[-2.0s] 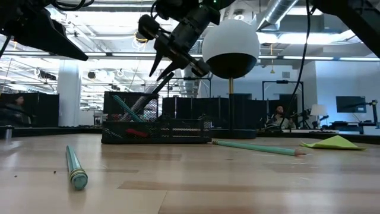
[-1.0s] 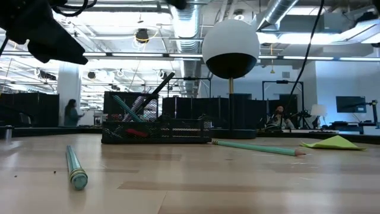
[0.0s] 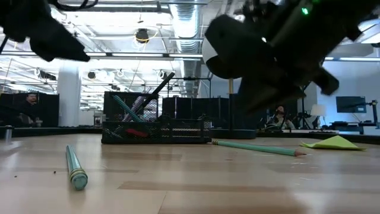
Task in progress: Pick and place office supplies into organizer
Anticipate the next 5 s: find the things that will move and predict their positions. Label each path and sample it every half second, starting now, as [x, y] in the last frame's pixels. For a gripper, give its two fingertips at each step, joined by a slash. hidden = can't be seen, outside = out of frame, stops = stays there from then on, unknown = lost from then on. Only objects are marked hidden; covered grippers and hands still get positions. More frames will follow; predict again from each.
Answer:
green pencil: [259, 148] [259, 148] [259, 148] [259, 148] [244, 147] [242, 147] [237, 147] [221, 147] [223, 148] stops
robot's left gripper: [91, 60]/[85, 50] [89, 29]/[80, 12] [91, 20]/[82, 2] [91, 20]/[80, 1] [88, 22]/[76, 4] [88, 22]/[75, 3] [85, 21]/[70, 1] [84, 20]/outside [82, 19]/outside [78, 20]/outside [77, 20]/outside
robot's right gripper: [234, 113]/[240, 114] [247, 135]/[253, 136] [273, 120]/[278, 121] [276, 131]/[281, 130] [275, 168]/[280, 167] [279, 172]/[283, 169] [265, 168]/[266, 168] [242, 159]/[243, 159] [214, 90]/[214, 90] [215, 87]/[215, 87] [195, 102]/[210, 107]

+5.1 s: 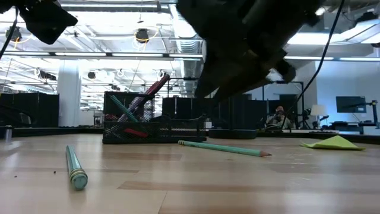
green pencil: [224, 149] [224, 149] [224, 149] [224, 149] [224, 149] [224, 149] [224, 149] [221, 148] [215, 147] [209, 148] [203, 148]
robot's left gripper: [77, 20]/outside [81, 21]/outside [82, 21]/outside [83, 25]/[69, 5] [85, 28]/[73, 10] [85, 28]/[72, 10] [81, 36]/[69, 19] [83, 36]/[71, 20] stops
robot's right gripper: [198, 99]/[214, 103] [255, 91]/[266, 96] [242, 121]/[252, 124] [234, 160]/[244, 159] [234, 163]/[243, 161] [240, 166]/[248, 166] [240, 167]/[245, 166] [242, 166]/[243, 166] [232, 152]/[232, 152] [223, 145]/[223, 145] [217, 150]/[221, 150]

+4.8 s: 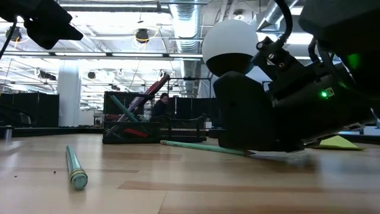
green pencil: [207, 148] [197, 147] [200, 147] [204, 148] [208, 148] [208, 148] [208, 148] [208, 148] [208, 148] [207, 148] [207, 145]
robot's right gripper: [221, 149]/[222, 149] [213, 157]/[221, 157] [218, 146]/[228, 147] [216, 126]/[226, 128] [214, 157]/[224, 157] [218, 170]/[227, 169] [221, 176]/[231, 173] [222, 176]/[230, 174] [224, 172]/[225, 171] [219, 160]/[220, 160] [218, 148]/[219, 148]

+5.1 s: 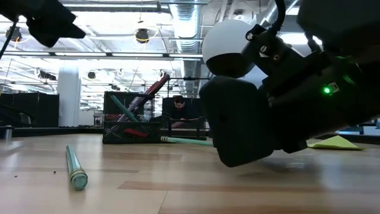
green pencil: [207, 143] [181, 103] [177, 53] [163, 49] [150, 68] [155, 76] [152, 86] [151, 90] stops
robot's left gripper: [86, 34]/[76, 18] [95, 33]/[91, 20] [94, 37]/[84, 31] [74, 34]/[54, 20] [60, 56]/[38, 46] [63, 56]/[44, 49] [63, 56]/[44, 48] [62, 62]/[44, 55] [62, 60]/[45, 52] stops
robot's right gripper: [217, 146]/[218, 145] [191, 103]/[193, 103] [184, 49]/[185, 48] [166, 42]/[167, 42] [159, 55]/[159, 55] [164, 62]/[165, 63] [156, 60]/[162, 65] [163, 32]/[169, 39] [160, 60]/[160, 60] [176, 86]/[176, 86] [162, 71]/[162, 71]

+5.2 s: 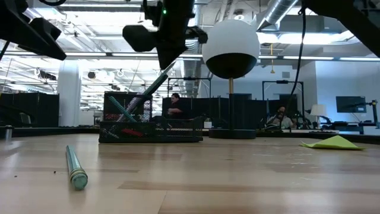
green pencil: [149, 90] [140, 99] stops
green pencil: [75, 167] [75, 167] [75, 167] [75, 167] [75, 167] [75, 167] [77, 167] [87, 166] [114, 162] [152, 160] [175, 160]
robot's left gripper: [66, 57]/[49, 49] [70, 58]/[57, 50] [44, 58]/[9, 46] [32, 81]/outside [53, 64]/outside [43, 78]/outside [72, 131]/[33, 134] [99, 169]/[61, 178] [116, 158]/[95, 160] [165, 177]/[163, 178] [183, 175]/[179, 180]
robot's right gripper: [163, 69]/[163, 69] [157, 31]/[157, 31] outside outside [43, 11]/[71, 30] [55, 14]/[86, 33] outside outside outside outside outside

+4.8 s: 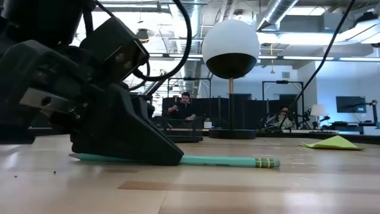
green pencil: [175, 160] [175, 161] [175, 160] [173, 162] [169, 161] [170, 157] stops
robot's left gripper: [184, 166]/[183, 167] [182, 178]/[177, 184] [185, 190]/[184, 194] [179, 199]/[173, 207] [160, 155]/[149, 161] [110, 177]/[97, 182] [126, 176]/[113, 181] [118, 183]/[107, 187] [122, 186]/[103, 192] [128, 182]/[115, 188] [129, 182]/[119, 187]

